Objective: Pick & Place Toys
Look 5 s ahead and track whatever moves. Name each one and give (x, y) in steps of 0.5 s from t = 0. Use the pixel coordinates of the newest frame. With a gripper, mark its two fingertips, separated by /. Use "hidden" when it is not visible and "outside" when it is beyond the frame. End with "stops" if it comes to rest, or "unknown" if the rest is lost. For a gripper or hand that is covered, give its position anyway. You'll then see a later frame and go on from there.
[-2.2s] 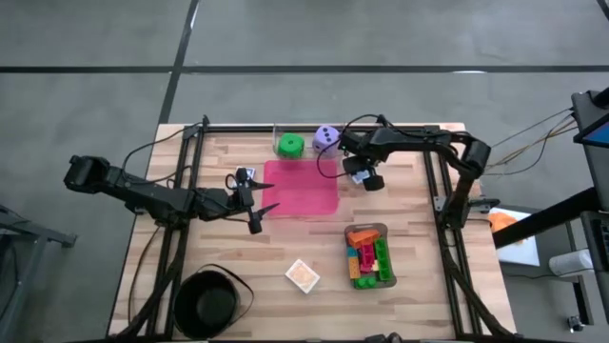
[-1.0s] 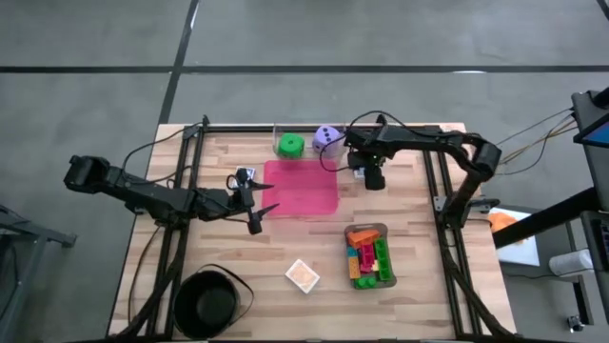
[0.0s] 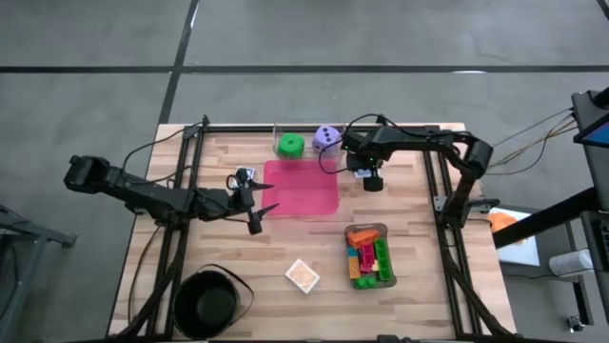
blue-backed card deck: (363, 168) (361, 167) (360, 166) (361, 166) (356, 163) (332, 176) (317, 188) (312, 193) (307, 198) stops
robot's right gripper: (368, 181)/(367, 161) (367, 181)/(365, 163) (362, 176)/(362, 162) (366, 177)/(367, 163) (361, 173)/(363, 158) (333, 190)/(332, 173) (321, 199)/(319, 183) (316, 199)/(315, 178) (296, 205)/(292, 188) (300, 217)/(294, 198) (327, 214)/(322, 195)

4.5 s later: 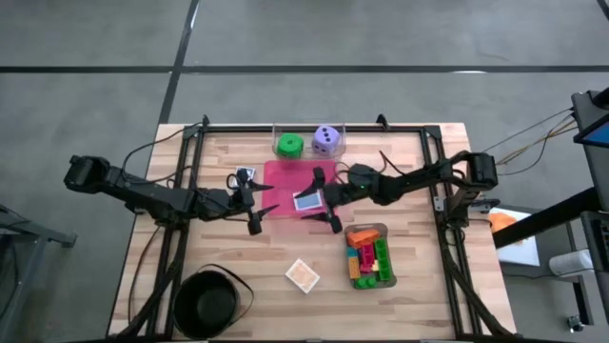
robot's left gripper: (274, 188)/(279, 205) (274, 186)/(279, 203) (272, 185)/(278, 201) (260, 176)/(270, 188) (247, 169)/(261, 185) (243, 171)/(258, 185) (241, 171)/(257, 184) (237, 166)/(253, 180) (235, 169)/(251, 182) (224, 169)/(242, 183) (222, 171)/(240, 184)
robot's right gripper: (301, 217)/(295, 198) (329, 214)/(325, 195) (356, 207)/(354, 188) stops

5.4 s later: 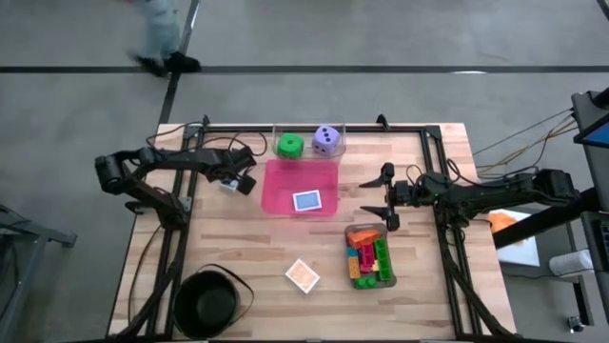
blue card box with red emblem: (232, 179) (232, 179) (232, 179) (233, 178) (236, 177) (240, 175) (253, 175) (273, 177) (293, 179) (293, 184) (292, 187)
robot's left gripper: (223, 173)/(241, 185) (225, 172)/(243, 184) (225, 170)/(242, 183) (226, 175)/(243, 186) (230, 177)/(243, 185) (233, 174)/(245, 182) (249, 159)/(259, 169) (275, 165)/(282, 178) (293, 175)/(299, 189) (296, 181)/(301, 197) (300, 183)/(305, 201)

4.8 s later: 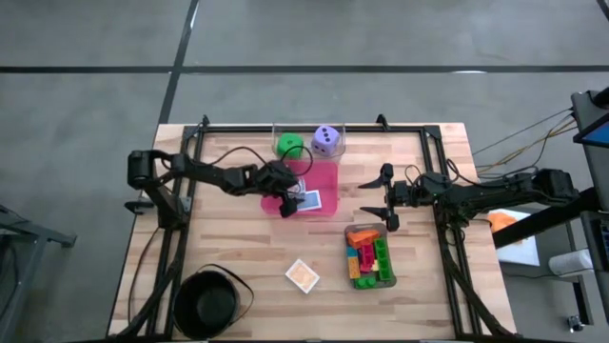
robot's left gripper: (298, 182)/(303, 201) (303, 181)/(307, 200) (294, 185)/(294, 207) (267, 193)/(266, 214) (263, 197)/(262, 218) stops
robot's right gripper: (360, 207)/(358, 188) (358, 209)/(356, 189) (353, 209)/(352, 190) (345, 210)/(343, 191) (326, 228)/(321, 210) (313, 265)/(308, 247) (309, 275)/(307, 257) (308, 290)/(308, 266) (301, 284)/(309, 261) (297, 290)/(305, 267) (298, 288)/(306, 265)

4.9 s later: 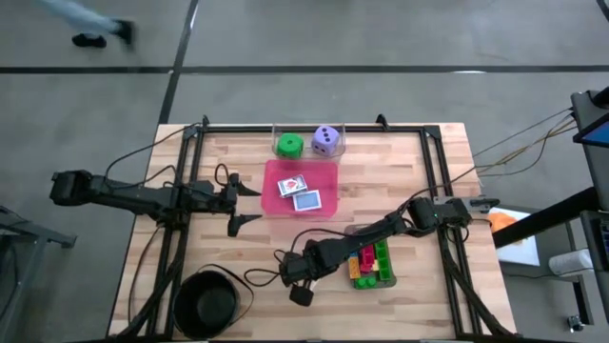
orange-backed card deck: hidden hidden hidden hidden hidden hidden hidden hidden hidden (259, 279) (244, 282)
robot's right gripper: (298, 289)/(306, 266) (299, 282)/(306, 263) (298, 281)/(303, 263) (292, 266)/(295, 253) (298, 273)/(300, 261) (299, 279)/(302, 255) (303, 279)/(305, 256) (301, 277)/(303, 258) (292, 280)/(292, 260) (266, 290)/(263, 268) (247, 295)/(242, 273)

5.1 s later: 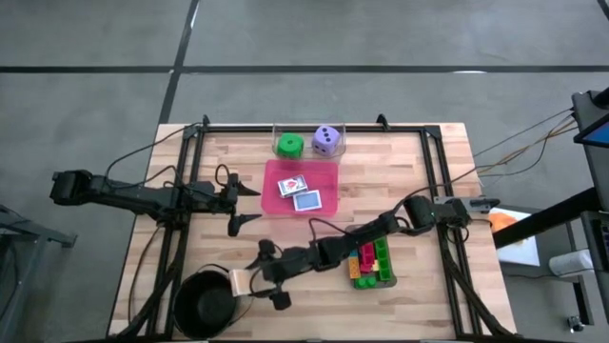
orange-backed card deck: (242, 282) (241, 280) (258, 257) (280, 219) (299, 192) (310, 184) (318, 181) stops
robot's right gripper: (248, 293)/(244, 271) (247, 292)/(241, 270) (262, 271)/(258, 250) (290, 229)/(291, 209) (301, 198)/(305, 181) (312, 194)/(317, 178) (312, 196)/(319, 177) (290, 194)/(292, 175) (288, 197)/(288, 180) (318, 203)/(316, 184) (355, 210)/(353, 191)

